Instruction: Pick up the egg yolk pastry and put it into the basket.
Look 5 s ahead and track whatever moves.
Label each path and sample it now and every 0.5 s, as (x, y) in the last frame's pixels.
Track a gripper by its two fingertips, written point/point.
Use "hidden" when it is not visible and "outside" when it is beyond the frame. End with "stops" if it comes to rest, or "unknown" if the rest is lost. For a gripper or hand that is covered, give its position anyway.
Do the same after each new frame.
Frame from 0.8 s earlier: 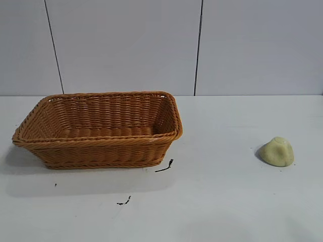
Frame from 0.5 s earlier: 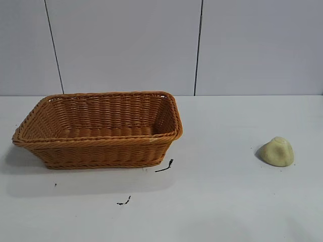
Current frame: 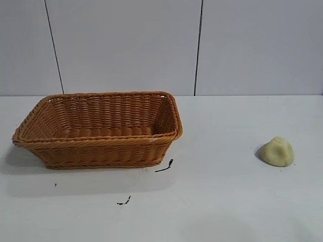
pale yellow egg yolk pastry: (277, 152) (277, 152) (277, 152) (277, 152) (277, 152) (277, 152) (278, 151) (281, 118) (257, 75) (204, 55) (126, 97)
black robot gripper: outside outside outside (274, 119)/(312, 114) (256, 137)/(300, 132) (253, 153)/(297, 148) (262, 157)/(292, 150) (273, 125)/(293, 114) (249, 82)/(270, 70) (196, 62)/(216, 49) (120, 105)/(137, 92)

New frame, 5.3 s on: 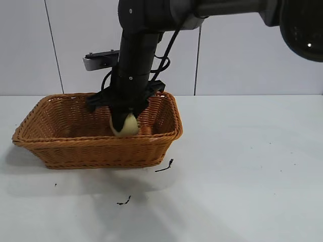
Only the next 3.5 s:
pale yellow egg yolk pastry: (124, 124) (121, 134) stops
black robot gripper: (118, 132)/(134, 119) (96, 107)/(136, 95) (143, 70)/(181, 62) (195, 50)/(236, 43) (247, 29)/(292, 24) (276, 18)/(322, 13) outside outside

